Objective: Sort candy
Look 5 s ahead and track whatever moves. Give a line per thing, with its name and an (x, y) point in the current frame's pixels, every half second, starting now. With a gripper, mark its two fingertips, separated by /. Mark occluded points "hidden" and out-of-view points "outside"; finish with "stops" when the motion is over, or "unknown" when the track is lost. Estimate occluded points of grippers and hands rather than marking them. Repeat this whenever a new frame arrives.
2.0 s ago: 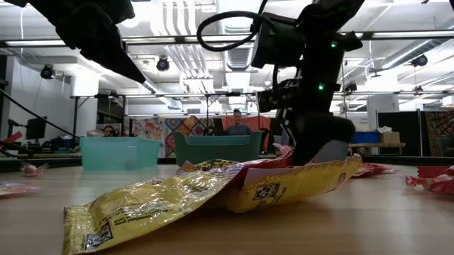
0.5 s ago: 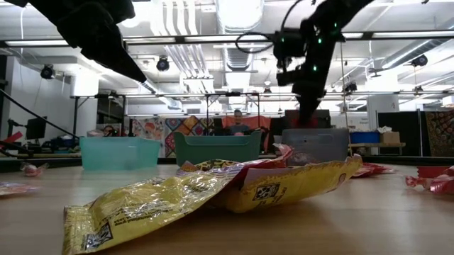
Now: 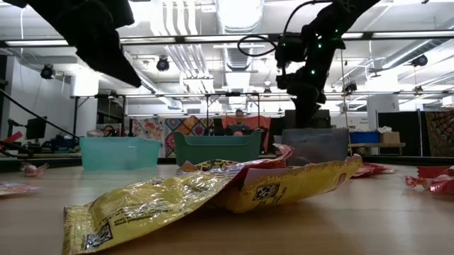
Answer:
Smarties candy roll: (33, 169) (33, 169) (33, 169) (33, 169) (33, 169) (33, 169) (33, 169) (30, 173) (48, 172) (66, 172) (73, 171)
robot's left gripper: (138, 85)/(137, 83) (81, 106)/(83, 100) (45, 113)/(50, 107) (58, 118)/(67, 113) (39, 127)/(51, 125) (30, 150)/(45, 149) (23, 168)/(39, 170) (40, 173)/(48, 174) (69, 154)/(70, 154) (116, 99)/(116, 99) (82, 140)/(89, 140)
robot's right gripper: (297, 127)/(300, 126) (277, 115)/(279, 117) (272, 103)/(274, 106) (272, 98)/(274, 102) (279, 99)/(280, 102) (276, 98)/(278, 102) (275, 98)/(276, 101) (278, 100)/(279, 103) (287, 108)/(287, 111) (290, 97)/(291, 103) (289, 94)/(290, 100)

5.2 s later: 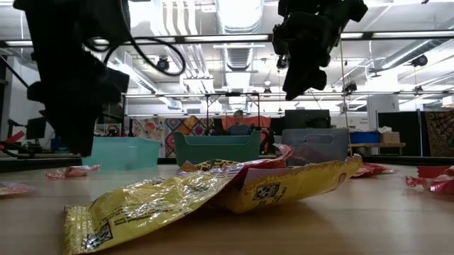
Smarties candy roll: (73, 171) (70, 172) (78, 152) (113, 108) (121, 117) (120, 128) (119, 133) hidden hidden hidden hidden
small red candy packet: (363, 169) (363, 169) (363, 169) (363, 169) (363, 169) (363, 169) (363, 169) (363, 169) (363, 169) (361, 169) (353, 169)
robot's left gripper: (76, 153)/(83, 156) (75, 171)/(79, 175) (85, 159)/(85, 159) (128, 96)/(128, 96) (129, 116)/(129, 116) (129, 138)/(134, 138) (141, 118)/(149, 116) (155, 36)/(157, 23) (152, 33)/(153, 17) stops
robot's right gripper: (285, 91)/(288, 98) (284, 88)/(287, 96) (287, 84)/(288, 92) (268, 63)/(267, 74) (261, 65)/(261, 75) (254, 68)/(257, 76) (268, 71)/(271, 82) (368, 110)/(376, 116) (366, 134)/(377, 135) (340, 177)/(354, 171) (335, 179)/(338, 178)

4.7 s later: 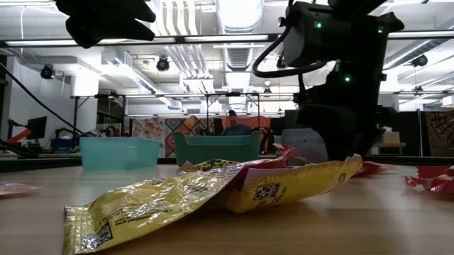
small red candy packet: (360, 169) (348, 169) (321, 94) (306, 98) hidden hidden hidden hidden hidden hidden hidden
robot's left gripper: (152, 35)/(153, 20) (152, 36)/(153, 21) (150, 36)/(149, 22) (148, 38)/(147, 23) (148, 38)/(147, 23) (114, 62)/(109, 39) outside outside outside outside (33, 102)/(33, 102)
robot's right gripper: (339, 182)/(351, 176) (337, 174)/(338, 173) (319, 94)/(319, 94) (302, 98)/(303, 98) (292, 124)/(297, 124) (273, 100)/(282, 104) (266, 85)/(273, 91) (262, 81)/(269, 87) (262, 81)/(268, 86) (259, 78)/(265, 83) (254, 68)/(259, 75)

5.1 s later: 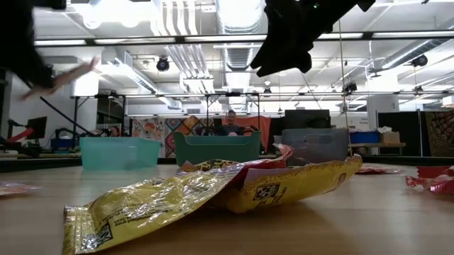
Smarties candy roll: (61, 79) (114, 7) (152, 36) (132, 118) hidden hidden hidden hidden hidden hidden hidden
red candy packet with white lettering: (443, 176) (443, 176) (443, 176) (443, 176) (443, 176) (443, 176) (443, 176) (443, 176) (443, 176) (443, 176) (435, 180)
robot's left gripper: (50, 87)/(50, 87) outside (156, 46)/(156, 46) (126, 126)/(126, 126) (118, 131)/(125, 133) (146, 102)/(151, 101) (143, 59)/(144, 52) (145, 67)/(145, 62) (148, 62)/(149, 56) stops
robot's right gripper: (253, 67)/(258, 74) (237, 33)/(239, 43) outside/(235, 10) outside/(236, 12) outside/(237, 12) (249, 28)/(252, 48) (304, 99)/(313, 112) (366, 97)/(373, 109) (451, 137)/(444, 138) (445, 153)/(434, 153) outside/(440, 182)

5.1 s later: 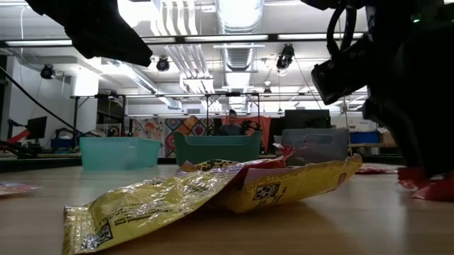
red candy packet with white lettering: (431, 182) (403, 173) (332, 134) (266, 93) hidden hidden hidden hidden hidden hidden hidden
Smarties candy roll: (436, 185) (423, 181) (410, 178) (404, 176) stops
robot's left gripper: (148, 62)/(149, 56) (148, 62)/(150, 56) (150, 60)/(152, 52) (160, 67)/(163, 59) (154, 56)/(154, 46) (154, 56)/(153, 47) (155, 55)/(154, 46) (155, 55)/(155, 47) (155, 55)/(155, 47) (143, 21)/(140, 9) (147, 33)/(144, 24)
robot's right gripper: (439, 191)/(424, 186) (392, 182)/(392, 182) (323, 111)/(323, 111) (261, 68)/(261, 68) (252, 69)/(252, 69) (255, 124)/(255, 125) (245, 152)/(247, 153) (255, 151)/(256, 149) (256, 188)/(258, 183) (257, 176)/(258, 175) (256, 174)/(256, 174)

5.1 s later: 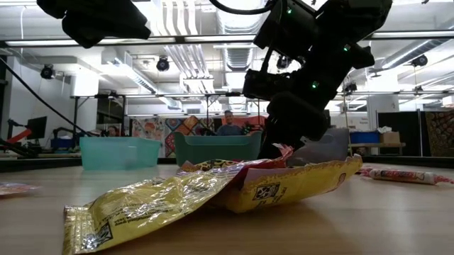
red candy packet with white lettering: hidden hidden (251, 138) (269, 96) (303, 134) (309, 146) stops
yellow candy packet: (6, 189) (6, 189) (6, 189) (6, 189) (6, 189) (6, 189) (6, 189) (6, 189) (4, 191) (11, 188) (33, 186)
robot's left gripper: (147, 33)/(144, 24) (147, 33)/(144, 23) (147, 33)/(144, 24) (148, 32)/(145, 24) (148, 33)/(145, 24) (115, 64)/(111, 53) outside outside/(8, 145) outside (7, 183)/(7, 184) (90, 136)/(90, 136)
robot's right gripper: (256, 174)/(256, 174) (256, 173)/(256, 173) (250, 151)/(250, 151) (267, 88)/(267, 88) (308, 122)/(310, 121) (292, 109)/(301, 111) (298, 71)/(302, 80) (300, 70)/(303, 79) (299, 69)/(303, 79) (301, 71)/(304, 80) (245, 29)/(250, 42)

